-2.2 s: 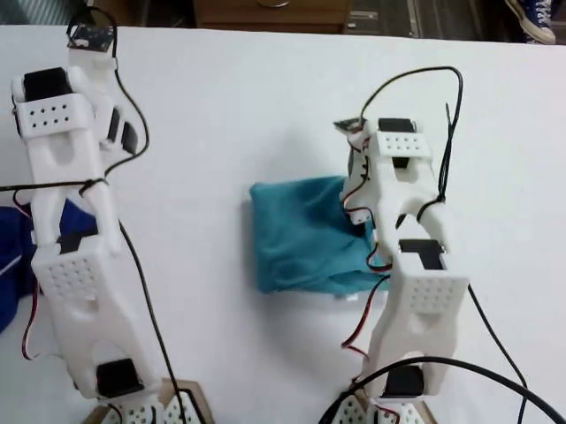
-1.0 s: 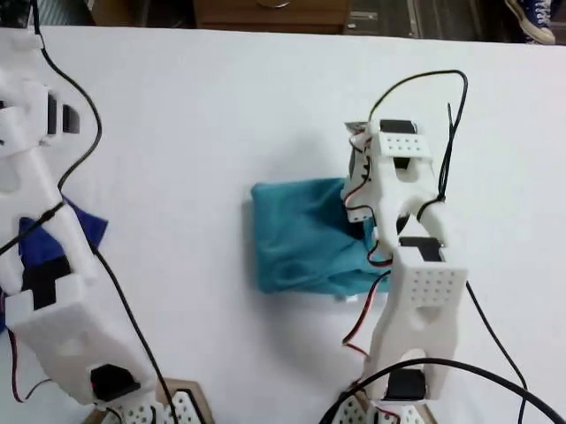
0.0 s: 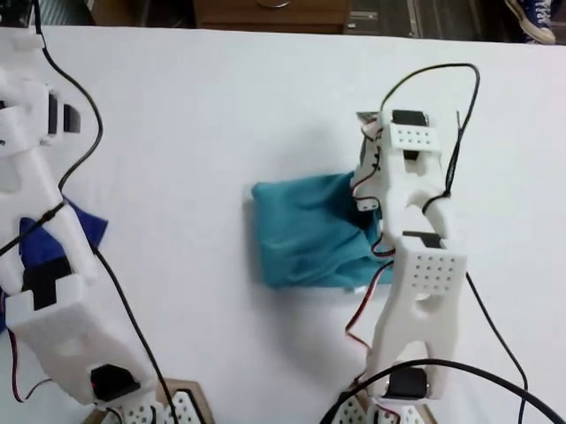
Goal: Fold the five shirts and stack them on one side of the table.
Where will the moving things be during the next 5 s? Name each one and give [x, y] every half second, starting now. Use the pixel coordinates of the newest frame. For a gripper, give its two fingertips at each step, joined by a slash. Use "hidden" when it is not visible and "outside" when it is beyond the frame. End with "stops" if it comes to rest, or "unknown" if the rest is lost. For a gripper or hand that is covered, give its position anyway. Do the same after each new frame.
teal folded shirt: [328, 231] [380, 231] [383, 233] [371, 230] [373, 230] [374, 231] [365, 233] [351, 235] [344, 236] stops
left gripper: [77, 128]/[65, 128] [77, 128]/[65, 128] [77, 128]/[65, 128] [79, 127]/[66, 127] [79, 127]/[66, 127] [74, 129]/[62, 129] [75, 137]/[63, 136] [77, 142]/[65, 140] stops
right gripper: [365, 223]/[376, 223] [432, 228]/[442, 230] [433, 231]/[444, 233] [399, 224]/[416, 227] [353, 222]/[373, 221] [326, 238]/[348, 232] [311, 253]/[327, 246] [291, 249]/[307, 242] [295, 228]/[314, 222] [314, 214]/[333, 205] [331, 208]/[349, 193]

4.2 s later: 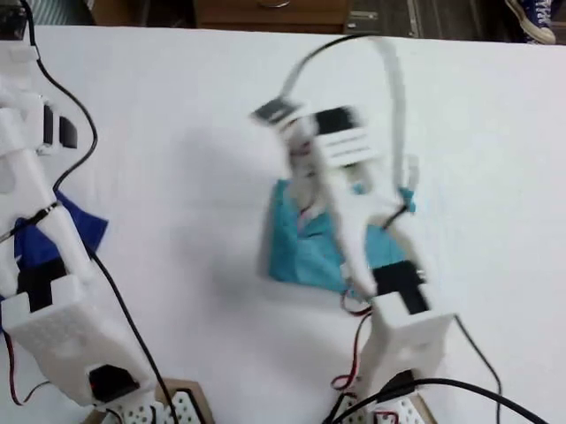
teal folded shirt: [343, 237] [343, 237] [343, 237] [342, 237] [342, 237] [338, 240] [339, 239] [341, 238] [390, 230] [438, 233] [478, 238]
right gripper: [303, 217]/[323, 212] [321, 211]/[339, 200] [338, 206]/[355, 188] [356, 200]/[371, 177] [347, 200]/[366, 178] [341, 213]/[354, 200] [342, 211]/[353, 202] [343, 204]/[354, 198] [412, 199]/[422, 195] [470, 209]/[480, 206] [516, 222]/[525, 218]

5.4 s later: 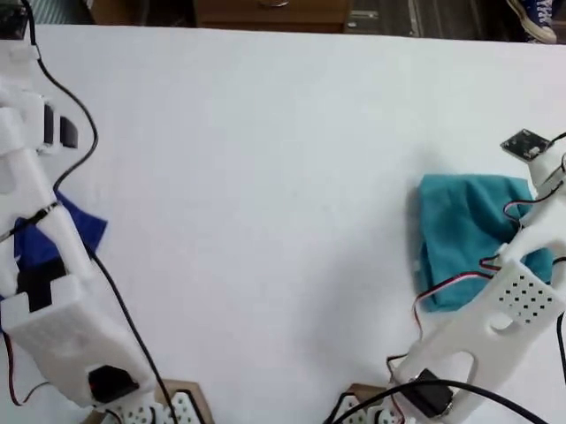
dark blue shirt with white print: [39, 249] [39, 249] [39, 249] [39, 249] [39, 249] [39, 249] [39, 249] [39, 248] [40, 244] [41, 241] [135, 191]
left gripper: [74, 144]/[62, 142] [74, 144]/[62, 142] [75, 144]/[63, 142] [78, 143]/[66, 141] [81, 143]/[68, 140] [83, 142]/[71, 140] outside outside outside outside [205, 148]/[196, 146]
right gripper: [522, 226]/[531, 222] [538, 217]/[552, 212] [562, 224]/[564, 221] outside outside outside outside [471, 256]/[488, 236] [461, 273]/[478, 251] [451, 291]/[469, 266] [444, 297]/[463, 272]

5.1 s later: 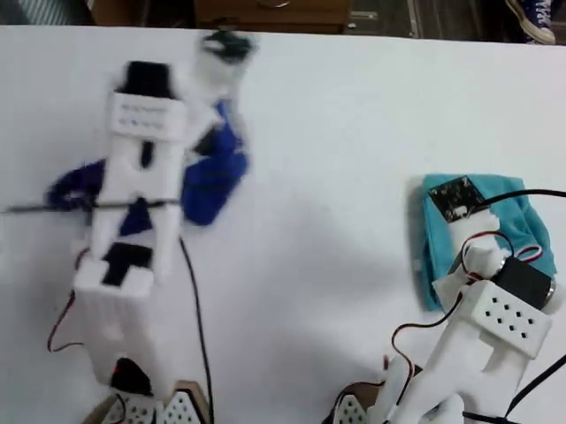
dark blue shirt with white print: [159, 178] [233, 199] [232, 200] [232, 201] [232, 201] [258, 187] [282, 183] [307, 182] [332, 181] stops
left gripper: [205, 148]/[196, 146] [239, 180]/[200, 173] [151, 193]/[117, 186] [63, 205]/[34, 199] [34, 215]/[4, 212] [44, 209]/[15, 203] [93, 197]/[63, 189] [152, 183]/[120, 174] [210, 170]/[177, 159] [216, 179]/[186, 168] [216, 176]/[199, 170]
right gripper: [443, 298]/[462, 272] [443, 295]/[462, 269] [354, 250]/[369, 223] [265, 205]/[277, 177] [215, 193]/[232, 168] [286, 160]/[297, 149] [329, 151]/[338, 144] [365, 148]/[374, 142] [401, 145]/[410, 140] stops

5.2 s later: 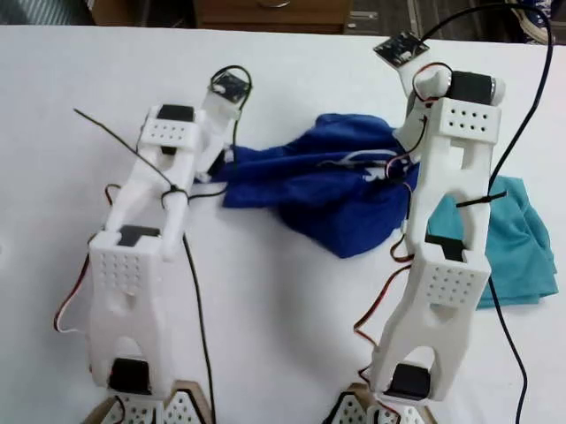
dark blue shirt with white print: [329, 181] [329, 181] [329, 181] [328, 181] [308, 180] [274, 182] [276, 190] [281, 196] [284, 191] stops
left gripper: [215, 171]/[205, 168] [212, 183]/[194, 172] [212, 195]/[189, 176] [217, 178]/[205, 168] [186, 151]/[177, 148] [126, 137]/[117, 135] [116, 160]/[108, 157] [115, 168]/[107, 166] [122, 183]/[114, 180] stops
right gripper: [400, 145]/[409, 140] [405, 142]/[421, 142] [399, 146]/[418, 148] [382, 163]/[404, 163] [360, 169]/[380, 164] [327, 152]/[345, 152] [319, 194]/[334, 189] [336, 198]/[350, 193] [316, 161]/[336, 156] [289, 160]/[308, 152] [285, 161]/[302, 151]

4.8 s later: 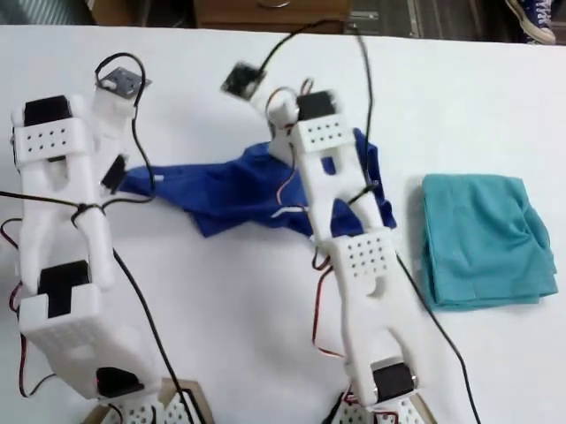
dark blue shirt with white print: [283, 189] [284, 192] [282, 200] [278, 212] [279, 215] [279, 216] [277, 218] [279, 220] [279, 226] [280, 229] [281, 231]
left gripper: [123, 185]/[115, 182] [123, 183]/[115, 181] [125, 183]/[117, 180] [131, 186]/[123, 184] [136, 193]/[128, 191] stops
right gripper: [279, 159]/[299, 148] [294, 163]/[307, 156] [311, 189]/[322, 184] [318, 223]/[333, 215] [317, 216]/[335, 206] [307, 237]/[322, 227] [303, 254]/[315, 246] [326, 250]/[337, 242] [312, 282]/[323, 274] [305, 286]/[317, 276] [301, 288]/[313, 278]

